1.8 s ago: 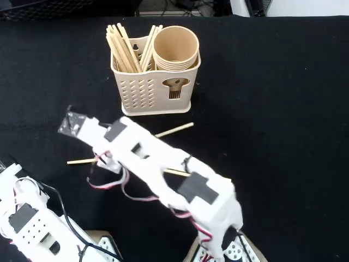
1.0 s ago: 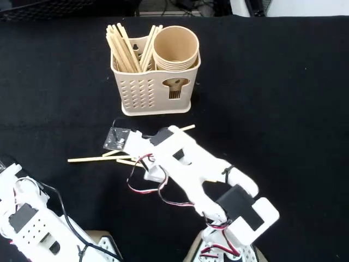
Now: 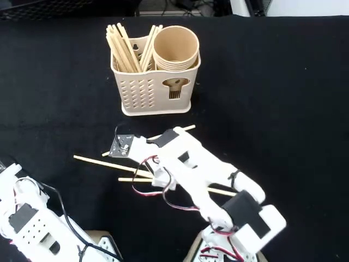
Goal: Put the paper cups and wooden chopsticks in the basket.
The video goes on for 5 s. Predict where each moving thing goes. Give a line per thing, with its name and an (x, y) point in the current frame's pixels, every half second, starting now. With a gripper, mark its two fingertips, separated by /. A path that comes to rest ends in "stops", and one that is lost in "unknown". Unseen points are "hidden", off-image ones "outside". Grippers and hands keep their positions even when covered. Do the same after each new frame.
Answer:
wooden chopstick: (124, 168) (124, 168) (127, 163) (131, 157) (135, 151) (152, 146) (158, 138) (158, 137) (152, 147) (146, 157) (146, 148)
wooden chopstick: (171, 181) (171, 183) hidden hidden hidden hidden hidden (151, 178) (150, 177) (150, 177) (156, 185)
wooden chopstick: (185, 184) (185, 190) hidden hidden hidden hidden (162, 144) (166, 150) (175, 163) (183, 176) (183, 176)
right gripper: (157, 183)/(162, 171) (158, 186)/(162, 177) (161, 179)/(163, 172) (163, 170)/(165, 164) (165, 161)/(167, 156) (165, 153)/(167, 149) (162, 146)/(165, 141) (163, 148)/(167, 140) (166, 162)/(172, 151) (168, 176)/(177, 162) (168, 178)/(177, 160)

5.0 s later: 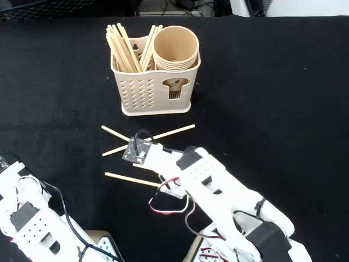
wooden chopstick: (146, 148) (143, 155) (145, 152) (148, 143) (147, 145) (142, 138) (136, 132) (130, 93) (133, 39) (123, 34) (125, 35)
wooden chopstick: (183, 176) hidden hidden hidden hidden hidden (141, 133) (146, 107) (131, 45) (124, 39) (127, 43)
right gripper: (168, 178)/(177, 160) (163, 185)/(172, 166) (166, 179)/(174, 160) (169, 165)/(176, 154) (171, 159)/(174, 156) (165, 152)/(168, 149) (158, 145)/(161, 141) (153, 118)/(159, 112) (126, 46)/(139, 37) (105, 15)/(116, 8) (116, 27)/(125, 22)

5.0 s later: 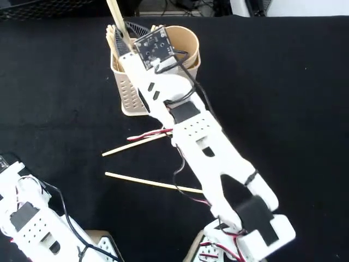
wooden chopstick: (148, 140) (148, 140) (148, 140) (148, 140) (148, 140) (148, 140) (150, 143) (156, 162) (159, 168) (162, 170) (164, 172)
wooden chopstick: (125, 35) (122, 36) (123, 44) (127, 55) stops
wooden chopstick: (127, 43) (125, 50) (125, 56) (124, 62) stops
right gripper: (116, 27)/(125, 22) (121, 52)/(131, 46) (125, 60)/(143, 50) (130, 75)/(151, 63) (151, 148)/(166, 135) (147, 144)/(162, 130) (149, 148)/(162, 134) (148, 170)/(159, 157) (151, 181)/(160, 166) (155, 188)/(162, 172) (159, 196)/(164, 177)

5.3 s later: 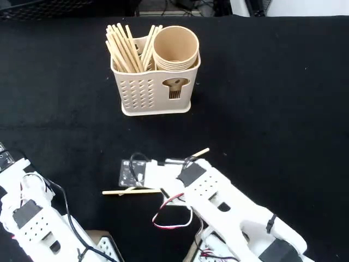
wooden chopstick: (156, 191) (156, 191) (156, 191) (156, 193) (157, 193) (162, 178) (163, 169) (162, 166) (161, 166) (161, 167) (160, 170)
right gripper: (167, 194)/(171, 175) (171, 195)/(173, 177) (171, 194)/(173, 177) (173, 196)/(176, 183) (176, 195)/(178, 184) (181, 181)/(182, 168) (182, 173)/(184, 159) (178, 172)/(180, 156) (169, 174)/(171, 157) (162, 173)/(164, 160) (162, 171)/(163, 166)

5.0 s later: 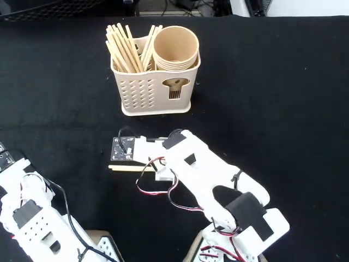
wooden chopstick: (161, 169) (145, 125) (128, 81) (123, 45) (124, 30) (124, 44) (126, 54) stops
wooden chopstick: (160, 170) (143, 124) (126, 78) (122, 43) (123, 29) (123, 43) (124, 54) stops
left gripper: (20, 182)/(25, 179) (20, 182)/(25, 179) (20, 182)/(25, 179) (20, 182)/(25, 179) (20, 182)/(25, 179) (20, 182)/(25, 179) (32, 178)/(37, 176) (62, 168)/(67, 167) (77, 166)/(82, 166) (80, 169)/(85, 169) (81, 171)/(86, 171)
right gripper: (162, 171)/(163, 166) (149, 131)/(152, 126) (135, 91)/(141, 85) (123, 44)/(131, 39) (116, 21)/(126, 17) (122, 35)/(133, 30) (147, 63)/(156, 58) (190, 120)/(197, 117) (208, 151)/(214, 149) (210, 165)/(215, 164) (211, 169)/(216, 167)

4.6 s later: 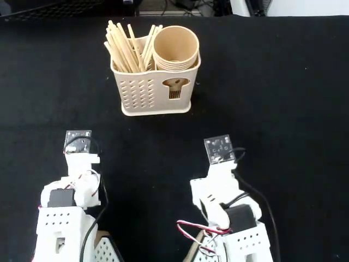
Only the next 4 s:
right gripper: (210, 168)/(215, 166) (211, 169)/(216, 167) (214, 169)/(219, 168) (222, 169)/(227, 169) stops

